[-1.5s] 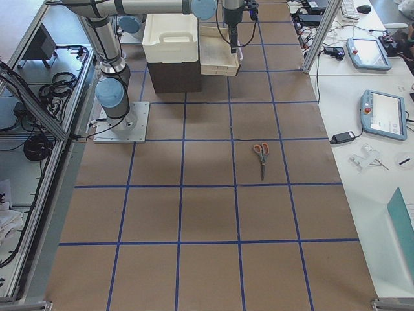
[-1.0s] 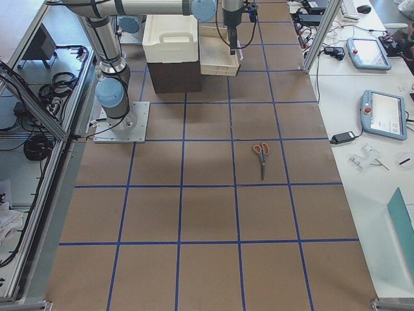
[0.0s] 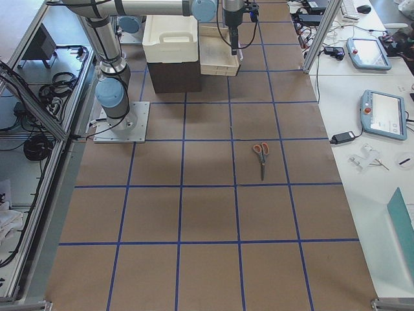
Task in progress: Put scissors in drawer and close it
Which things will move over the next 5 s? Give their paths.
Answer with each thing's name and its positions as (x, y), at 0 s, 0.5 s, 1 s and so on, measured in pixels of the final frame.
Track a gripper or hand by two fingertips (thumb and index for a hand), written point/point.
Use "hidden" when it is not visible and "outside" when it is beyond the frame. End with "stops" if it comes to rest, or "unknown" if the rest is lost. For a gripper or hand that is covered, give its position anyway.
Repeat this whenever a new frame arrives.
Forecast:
robot's right gripper: (233, 42)/(234, 54) (233, 43)/(234, 56) (235, 50)/(238, 62) (236, 57)/(241, 70) (237, 60)/(242, 73) (240, 76)/(247, 89) (244, 97)/(256, 110) (248, 116)/(266, 125) (249, 131)/(267, 138) (251, 141)/(270, 144) (254, 147)/(273, 147)

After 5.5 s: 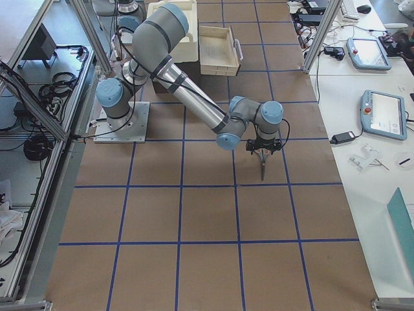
orange-handled scissors: (262, 157) (262, 157) (262, 157) (262, 157) (261, 156) (262, 133) (256, 105) (243, 74) (231, 44) (223, 40) (219, 43)
robot's right gripper: (252, 153)/(271, 153) (251, 156)/(269, 156) (250, 157)/(268, 158) (254, 160)/(265, 161) (257, 159)/(264, 160) (260, 142)/(268, 142) (253, 101)/(261, 101) (242, 66)/(249, 67) (228, 46)/(234, 47) (220, 43)/(226, 44) (216, 45)/(222, 46)

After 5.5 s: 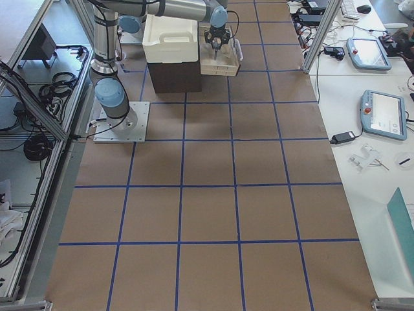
human hand: outside outside outside (405, 39)/(403, 42) (398, 29)/(393, 30) (394, 26)/(388, 23) stops
robot's left gripper: outside outside outside outside outside outside/(230, 5) (237, 16)/(239, 25) (246, 29)/(248, 38) (248, 40)/(251, 50) (247, 47)/(250, 57) (243, 52)/(245, 62)
robot's right gripper: (213, 49)/(219, 50) (214, 47)/(223, 47) (218, 42)/(234, 43) (229, 41)/(243, 47) (230, 50)/(237, 62) (228, 52)/(232, 65) (225, 49)/(228, 62) stops

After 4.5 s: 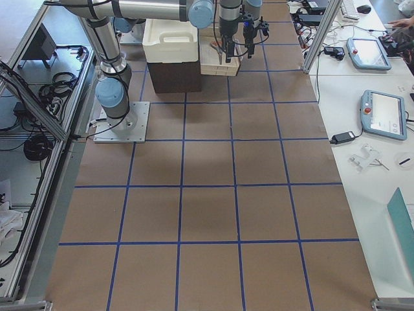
orange-handled scissors: (219, 50) (218, 49) (217, 49) (217, 48) (216, 49) (216, 49) (213, 49) (209, 49) (206, 49) hidden hidden
wooden drawer with white handle: (219, 51) (218, 51) (217, 50) (216, 49) (216, 50) (215, 51) (212, 50) (208, 50) (203, 50) (198, 50) (193, 50)
robot's left gripper: (247, 47)/(250, 57) (242, 52)/(245, 63) (240, 54)/(242, 64) (239, 53)/(241, 63) (240, 52)/(242, 62) (239, 49)/(241, 60) (236, 47)/(238, 57) (233, 45)/(234, 56) (228, 44)/(229, 55) (222, 44)/(223, 56) (217, 45)/(217, 57)

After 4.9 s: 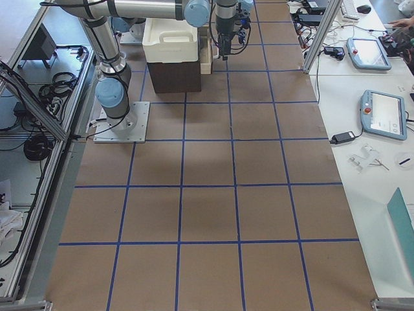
wooden drawer with white handle: (193, 50) (189, 50) (186, 50) stops
robot's left gripper: (217, 45)/(218, 57) (213, 45)/(213, 57) (208, 43)/(208, 54) (209, 41)/(209, 53) (223, 28)/(223, 39) (228, 15)/(227, 25) (218, 13)/(217, 23) (224, 9)/(224, 18) outside/(222, 8) outside outside

